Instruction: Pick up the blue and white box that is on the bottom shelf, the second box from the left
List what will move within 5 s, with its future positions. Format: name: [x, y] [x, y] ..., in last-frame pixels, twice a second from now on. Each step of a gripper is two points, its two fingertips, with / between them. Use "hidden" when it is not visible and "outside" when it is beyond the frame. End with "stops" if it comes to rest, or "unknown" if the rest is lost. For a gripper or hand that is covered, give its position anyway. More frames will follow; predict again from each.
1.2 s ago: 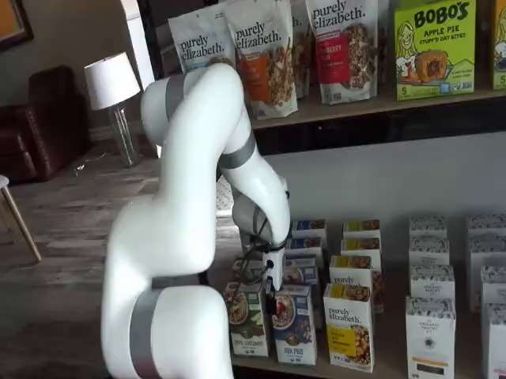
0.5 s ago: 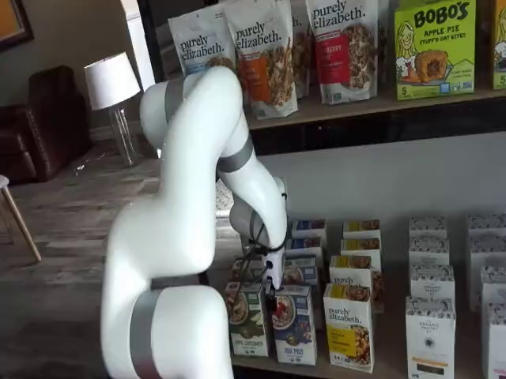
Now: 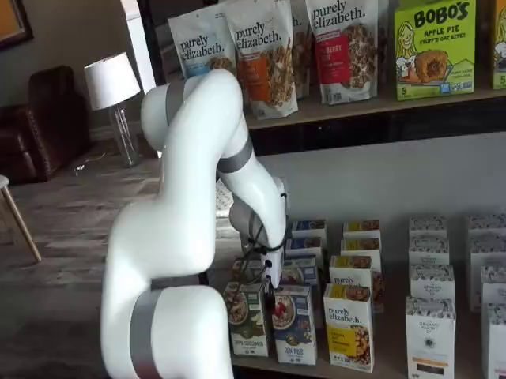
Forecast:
gripper: [270, 306]/[276, 280] [272, 303]/[278, 277] [276, 304]/[282, 278] [282, 301]/[287, 275] [286, 303]/[291, 279] [286, 309]/[291, 286] [287, 312]/[292, 289] [288, 313]/[293, 289] [289, 311]/[293, 293] stops

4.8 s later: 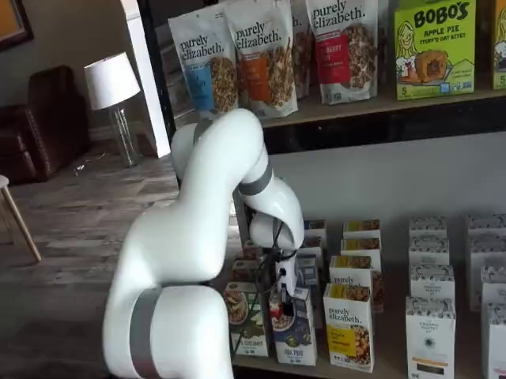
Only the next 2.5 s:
blue and white Flax Plus box: [293, 326] [293, 325] [292, 325] [289, 326] [281, 334] [272, 339]
gripper: [289, 310]/[292, 296] [289, 311]/[292, 297] [288, 309]/[290, 295] [285, 310]/[288, 296] [277, 318]/[280, 303] [265, 323]/[269, 307]

